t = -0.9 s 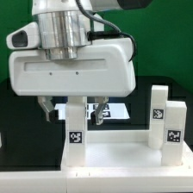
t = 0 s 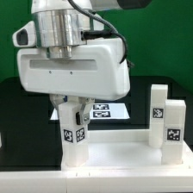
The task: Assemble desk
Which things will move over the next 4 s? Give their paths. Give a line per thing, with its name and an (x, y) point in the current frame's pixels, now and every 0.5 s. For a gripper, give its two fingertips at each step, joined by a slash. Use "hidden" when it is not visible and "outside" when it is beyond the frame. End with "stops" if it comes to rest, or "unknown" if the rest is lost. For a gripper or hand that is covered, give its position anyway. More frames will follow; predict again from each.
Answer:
white desk top: (125, 152) (124, 153) (124, 153) (123, 153) (122, 153) (117, 152) (118, 150) stops
white tagged desk leg: (74, 134) (74, 134) (74, 134) (74, 134) (73, 134) (68, 132) (69, 130) stops
white tagged desk leg: (78, 116) (77, 117) (77, 117) (77, 117) (76, 117) (74, 115) (78, 112) (78, 112) (77, 114)
white tagged desk leg: (174, 132) (173, 133) (173, 133) (172, 134) (171, 134) (165, 133) stops
gripper: (67, 120)/(80, 123) (73, 119)/(73, 124) (76, 118)/(74, 127) (68, 116)/(89, 123) (49, 120)/(88, 120) (54, 119)/(75, 121) (58, 117)/(74, 120) (59, 117)/(75, 120) (55, 93)/(90, 95)

